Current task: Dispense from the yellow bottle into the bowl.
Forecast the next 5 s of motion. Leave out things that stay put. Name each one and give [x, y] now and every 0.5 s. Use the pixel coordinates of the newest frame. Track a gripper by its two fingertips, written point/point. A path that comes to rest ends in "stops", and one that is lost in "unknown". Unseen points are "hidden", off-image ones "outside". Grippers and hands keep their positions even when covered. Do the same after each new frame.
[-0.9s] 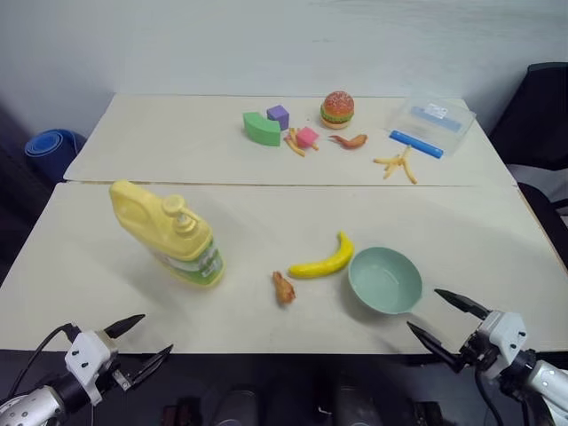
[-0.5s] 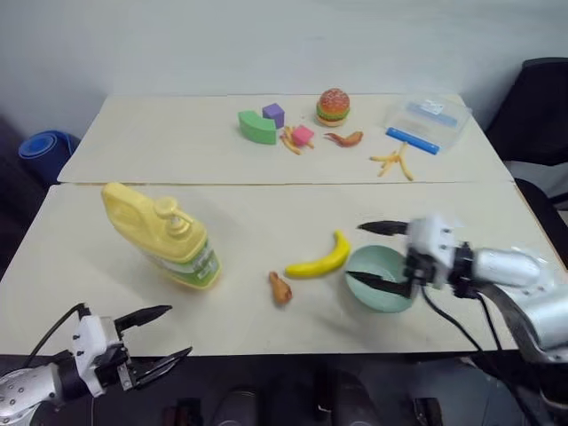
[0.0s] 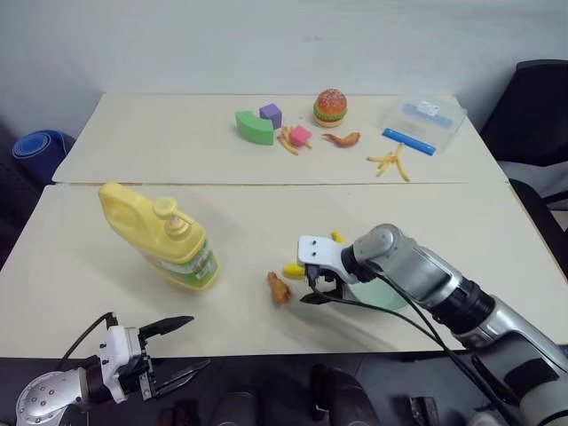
yellow banana: [321, 261] [320, 257] [320, 262] [318, 236] [374, 219] [451, 257] hidden [470, 269] [472, 271] [470, 268] [475, 270]
toy chicken drumstick: [279, 288] [279, 288] [277, 288] [276, 288] [277, 288] [274, 288] [280, 288] [280, 284] [359, 234] [436, 230] [426, 242]
left gripper: [194, 318]/[211, 359] [205, 307]/[220, 351] [212, 298]/[228, 341] [221, 288]/[237, 331] [226, 282]/[242, 326] [226, 281]/[241, 324] [202, 296]/[218, 335] [199, 297]/[217, 337] [217, 292]/[233, 336] [232, 285]/[248, 331] [227, 283]/[242, 328]
right gripper: [306, 258]/[299, 301] [317, 256]/[313, 276] [312, 263]/[306, 282] [303, 232]/[297, 249] [359, 199]/[349, 219] [442, 214]/[422, 239] [311, 253]/[302, 285] [273, 273]/[262, 302] [347, 220]/[339, 239] [421, 226]/[415, 236] [390, 252]/[381, 265]

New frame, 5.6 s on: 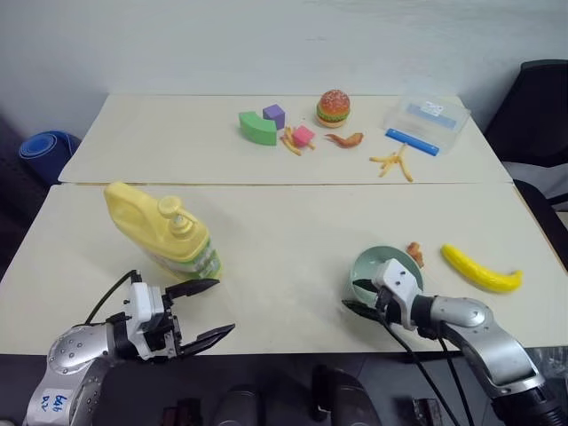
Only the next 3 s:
yellow banana: [480, 272] [479, 272] [477, 272] [467, 265] [467, 265] [470, 267] [465, 264]
green bowl: [387, 279] [335, 262] [274, 247] [233, 239] [224, 239] [235, 235] [312, 240]
yellow pump bottle: [165, 237] [164, 237] [162, 237] [149, 242] stops
left gripper: [220, 280]/[235, 325] [174, 234]/[185, 263] [119, 177]/[126, 187] [168, 167]/[171, 172] [177, 180]/[180, 186] [171, 183]/[175, 187] [198, 256]/[201, 261]
right gripper: [352, 282]/[341, 301] [318, 280]/[313, 291] [276, 280]/[277, 290] [245, 274]/[247, 284] [236, 274]/[239, 284] [246, 266]/[248, 277] [309, 266]/[311, 276]

